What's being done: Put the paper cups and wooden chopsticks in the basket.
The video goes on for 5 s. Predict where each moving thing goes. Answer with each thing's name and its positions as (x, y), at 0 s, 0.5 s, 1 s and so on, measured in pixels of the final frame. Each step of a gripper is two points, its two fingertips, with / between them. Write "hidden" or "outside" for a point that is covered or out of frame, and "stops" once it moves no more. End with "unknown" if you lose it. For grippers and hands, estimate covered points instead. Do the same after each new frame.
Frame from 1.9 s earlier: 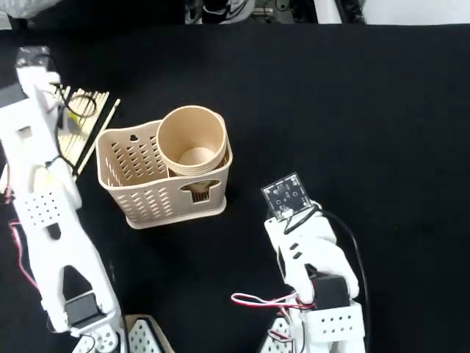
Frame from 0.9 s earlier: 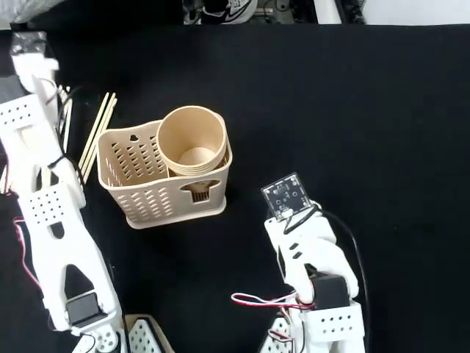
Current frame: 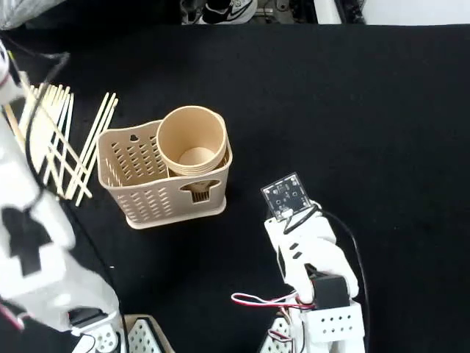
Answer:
pair of wooden chopsticks: (15, 126) (23, 88) (66, 75) (101, 109) (120, 154) stops
wooden chopstick: (50, 121) (109, 100) (128, 88) stops
wooden chopstick: (57, 154) (62, 150) (62, 150) (62, 150) (62, 150) (62, 150) (62, 150) (59, 147) (52, 139) (46, 130) (40, 121)
wooden chopstick: (54, 143) (54, 147) (54, 147) (54, 147) (54, 147) (54, 147) (54, 147) (50, 147) (42, 148) (39, 150) (36, 153)
left gripper: (3, 96)/(9, 96) (11, 60)/(18, 57) (68, 82)/(77, 71) (103, 121)/(111, 114) (49, 127)/(98, 110) (41, 117)/(81, 108) (37, 113)/(69, 112) (41, 128)/(65, 129) (40, 127)/(46, 126) (30, 117)/(36, 115) (19, 106)/(26, 104)

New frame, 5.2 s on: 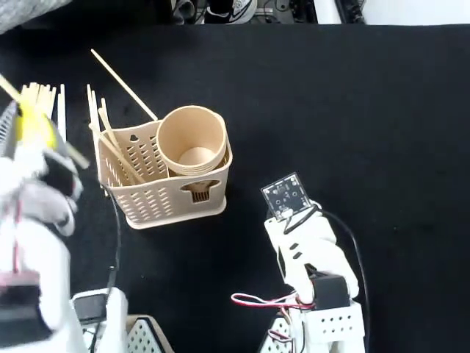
wooden chopstick: (38, 118) (73, 142) (107, 165) (135, 185) stops
wooden chopstick: (35, 154) (35, 154) (35, 154) (35, 153) (35, 150) (35, 147) (24, 135) (27, 117) (62, 92) (108, 122) (156, 188)
bundle of wooden chopsticks: (32, 138) (32, 138) (32, 138) (32, 138) (28, 139) (25, 139) stops
left gripper: (15, 102)/(22, 99) (10, 109)/(17, 104) (4, 116)/(12, 108) (1, 122)/(9, 113) (7, 126)/(15, 121) (14, 130)/(22, 129) (9, 120)/(17, 119) (13, 99)/(21, 97) (62, 103)/(69, 97) (87, 123)/(100, 115) (24, 137)/(69, 118)

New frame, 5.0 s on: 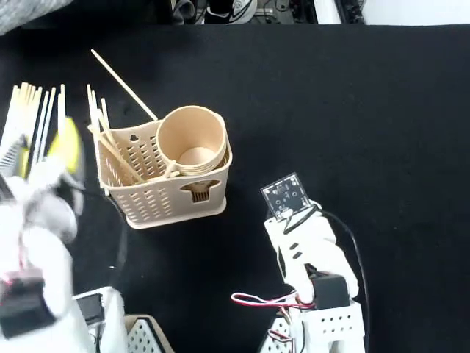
wooden chopstick: (44, 141) (44, 141) (44, 141) (43, 141) (38, 140) (21, 131) (52, 137) (96, 148) (140, 158) (148, 163) (148, 163)
left gripper: (24, 137)/(69, 118) (18, 129)/(47, 126) (27, 124)/(55, 120) (34, 127)/(53, 125) (34, 125)/(42, 124) (16, 113)/(22, 111) (39, 112)/(52, 110) (74, 116)/(94, 113) (110, 119)/(137, 116) (25, 123)/(63, 106) (0, 132)/(31, 124)

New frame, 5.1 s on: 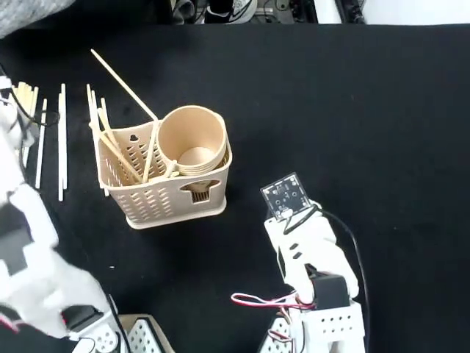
bundle of wooden chopsticks: (22, 140) (20, 140) (18, 140) (8, 134) (11, 120) (31, 103) (42, 101) (52, 97) (69, 92) (124, 114) (131, 168)
left gripper: (0, 135)/(28, 129) (5, 134)/(28, 130) (9, 133)/(25, 131) (2, 124)/(8, 122) (4, 96)/(7, 91) (15, 68)/(24, 62) (32, 82)/(41, 76) (47, 94)/(56, 88) (67, 100)/(77, 92) (115, 114)/(130, 109) (76, 123)/(113, 115)

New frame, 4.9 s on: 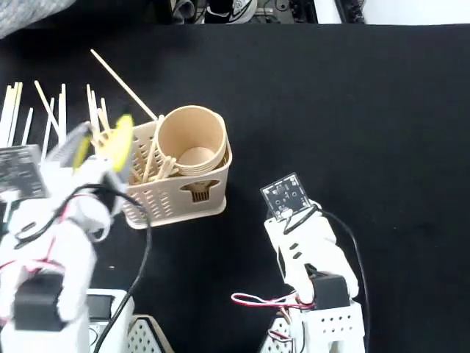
bundle of wooden chopsticks: (62, 141) (62, 141) (62, 141) (61, 140) (58, 138) (54, 129) (49, 112) (61, 85) (94, 76) (116, 96) (139, 137)
left gripper: (89, 124)/(127, 115) (23, 121)/(56, 116) (29, 127)/(61, 123) (33, 133)/(66, 130) (45, 130)/(63, 128) (52, 117)/(60, 115) (47, 87)/(56, 85) (58, 86)/(69, 81) (91, 85)/(104, 80) (110, 104)/(127, 100) (109, 122)/(139, 118)

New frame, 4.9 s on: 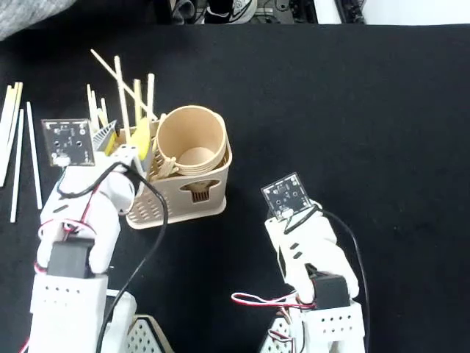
bundle of wooden chopsticks: (138, 134) (141, 151) stops
bundle of wooden chopsticks: (7, 135) (7, 135) (7, 135) (6, 135) (5, 134) (4, 134) (1, 143) (0, 140) (0, 136) (1, 139) (33, 101)
left gripper: (117, 121)/(145, 118) (79, 126)/(112, 118) (13, 113)/(22, 101) (0, 120)/(6, 109) (0, 131)/(9, 123) (0, 143)/(13, 138) (0, 143)/(6, 140) (0, 138)/(0, 135) (0, 132)/(0, 129) (0, 120)/(0, 116) (32, 95)/(38, 89)

